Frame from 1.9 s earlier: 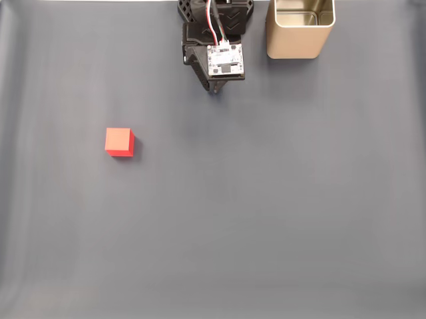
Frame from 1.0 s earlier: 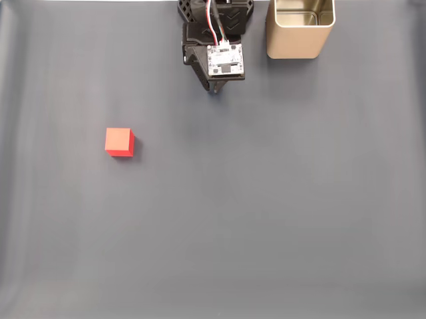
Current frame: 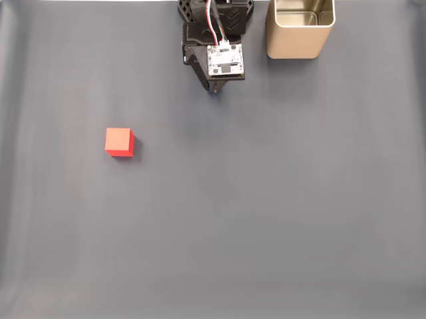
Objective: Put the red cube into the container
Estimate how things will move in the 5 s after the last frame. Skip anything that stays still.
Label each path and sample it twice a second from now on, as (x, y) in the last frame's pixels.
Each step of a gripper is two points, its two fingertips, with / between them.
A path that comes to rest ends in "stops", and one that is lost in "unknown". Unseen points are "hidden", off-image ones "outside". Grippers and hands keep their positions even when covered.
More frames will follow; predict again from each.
black robot gripper: (208, 90)/(216, 92) (208, 90)/(216, 92) (208, 90)/(216, 92) (208, 91)/(216, 92) (206, 94)/(214, 95) (198, 103)/(207, 105) (158, 103)/(177, 109) (108, 99)/(160, 112) (96, 120)/(159, 129) (102, 135)/(165, 144) (105, 139)/(168, 147)

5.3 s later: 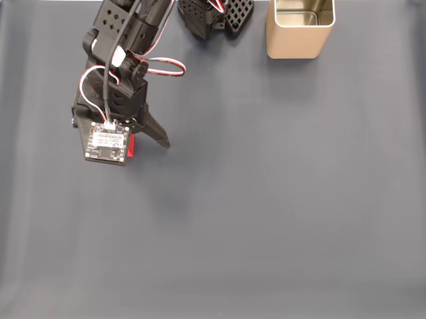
red cube: (120, 142) (120, 142) (119, 143) (176, 102) (233, 62) (290, 21) (300, 8) (306, 1) (304, 7) (301, 18) (302, 19)
black robot gripper: (106, 140)/(168, 148) (107, 140)/(145, 142) (107, 140)/(138, 144) (165, 105)/(192, 101) (223, 70)/(247, 57) (281, 35)/(302, 13) (295, 17)/(307, 5) (303, 5)/(310, 0) stops

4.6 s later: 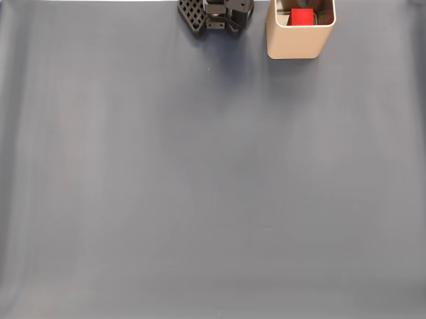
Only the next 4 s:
black robot gripper: (302, 7)/(313, 0) (303, 8)/(312, 0) (291, 30)/(299, 23) (233, 88)/(242, 87) (218, 110)/(226, 110) (213, 105)/(221, 107) (213, 92)/(220, 94) stops

